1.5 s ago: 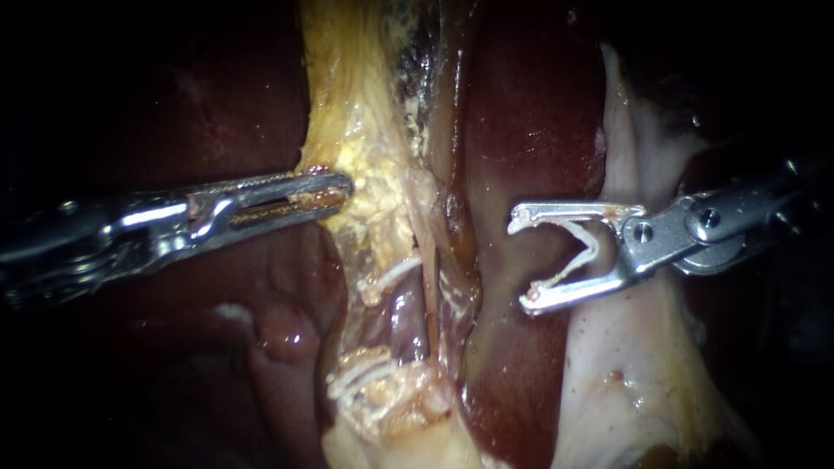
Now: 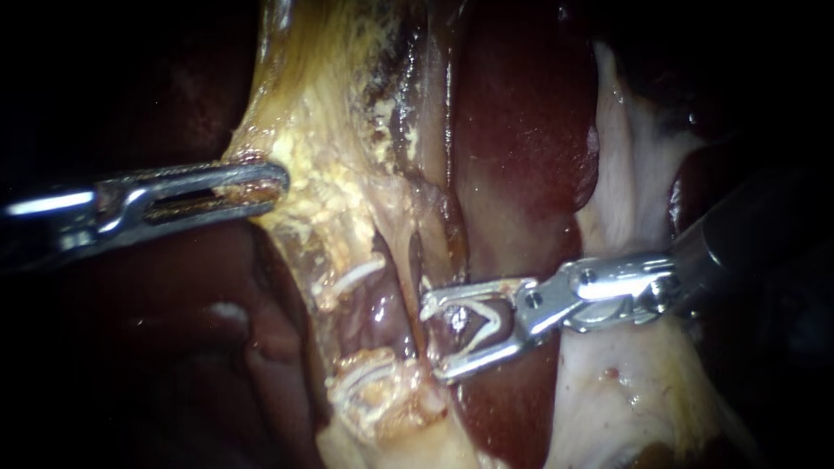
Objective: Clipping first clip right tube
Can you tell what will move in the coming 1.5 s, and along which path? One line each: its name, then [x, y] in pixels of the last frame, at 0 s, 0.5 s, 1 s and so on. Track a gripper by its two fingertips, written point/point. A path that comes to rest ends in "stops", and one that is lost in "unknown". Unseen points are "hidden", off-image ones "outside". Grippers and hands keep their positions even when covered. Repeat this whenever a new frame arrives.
white surgical clip: [465, 330] [438, 353] [437, 369] [433, 362]
right gripper: [425, 298]/[439, 374] [397, 327]/[417, 397] [391, 358]/[413, 413] [390, 369]/[395, 383]

